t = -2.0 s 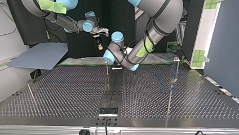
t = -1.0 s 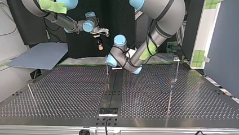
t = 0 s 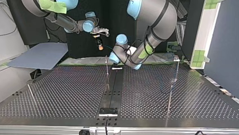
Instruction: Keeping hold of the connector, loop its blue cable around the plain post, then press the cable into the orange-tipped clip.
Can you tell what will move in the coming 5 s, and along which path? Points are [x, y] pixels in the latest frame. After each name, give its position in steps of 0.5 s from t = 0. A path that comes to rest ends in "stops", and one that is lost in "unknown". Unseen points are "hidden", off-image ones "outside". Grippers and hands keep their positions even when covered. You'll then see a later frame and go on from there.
thin blue cable with connector: [149, 70] [149, 70] [149, 69] [149, 69] [148, 68] [147, 67] [147, 65] [146, 64] [146, 64] [145, 66] [145, 67]
robot's left gripper: [125, 57] [125, 55] [125, 55] [123, 56] [121, 57] [120, 57] [119, 52] [118, 50] [117, 52] [117, 56] [117, 58]
robot's right gripper: [101, 47] [101, 47] [101, 47] [101, 47] [101, 48] [99, 48] [97, 49] [96, 50] [95, 52] [95, 53] [95, 55]

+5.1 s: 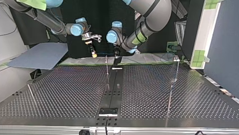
thin blue cable with connector: [145, 67] [143, 67] [141, 68] [140, 69] [139, 71] [139, 73] [139, 71] [139, 65] [138, 62] [138, 61] [137, 59]
robot's left gripper: [117, 58] [116, 59] [114, 61] [114, 62] [114, 65] [116, 68] [117, 70] [119, 71] [119, 70] [118, 67] [114, 64]
robot's right gripper: [95, 55] [91, 56] [87, 58] [85, 59] [84, 61] [83, 62] [82, 65] stops

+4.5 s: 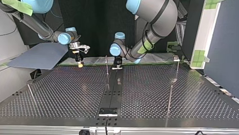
thin blue cable with connector: [138, 61] [137, 59] [137, 57] [136, 56] [136, 56] [135, 55] [135, 55] [135, 55] [134, 54] stops
robot's left gripper: [118, 67] [114, 64] [115, 58] [112, 59] [113, 59] [110, 58] [109, 58] [109, 57] [109, 58] [112, 58] [113, 57]

